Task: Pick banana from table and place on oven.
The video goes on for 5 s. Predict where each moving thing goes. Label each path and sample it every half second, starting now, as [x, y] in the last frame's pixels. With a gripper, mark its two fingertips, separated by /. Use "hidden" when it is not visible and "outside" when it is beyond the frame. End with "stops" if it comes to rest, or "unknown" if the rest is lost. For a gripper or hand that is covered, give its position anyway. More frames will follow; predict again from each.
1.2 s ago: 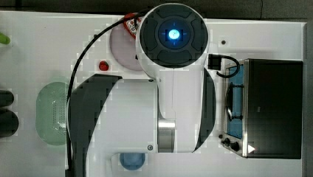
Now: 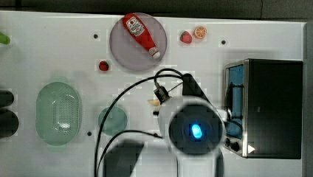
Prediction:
peeled toy banana: [166, 104] [166, 104] [166, 104] [166, 104] [167, 103] [169, 97] [180, 92] [217, 98] [254, 104] [271, 111] [272, 117]
gripper: [181, 123]/[164, 98] [175, 118]/[162, 99] [177, 112]/[165, 95] [176, 113]/[167, 98] [171, 107]/[166, 100] [175, 107]/[170, 99] [183, 93]/[176, 82] [218, 97]/[211, 85] [276, 106]/[268, 96] [293, 116]/[286, 106] [293, 125]/[277, 105]

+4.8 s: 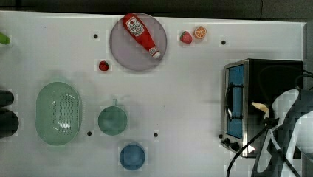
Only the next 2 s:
peeled toy banana: [270, 114] [276, 121] [276, 122] hidden [276, 122]
gripper: [292, 121]/[281, 107] [294, 123]/[276, 103] [277, 121]/[253, 98] [203, 105]/[180, 75] [175, 111]/[153, 84]

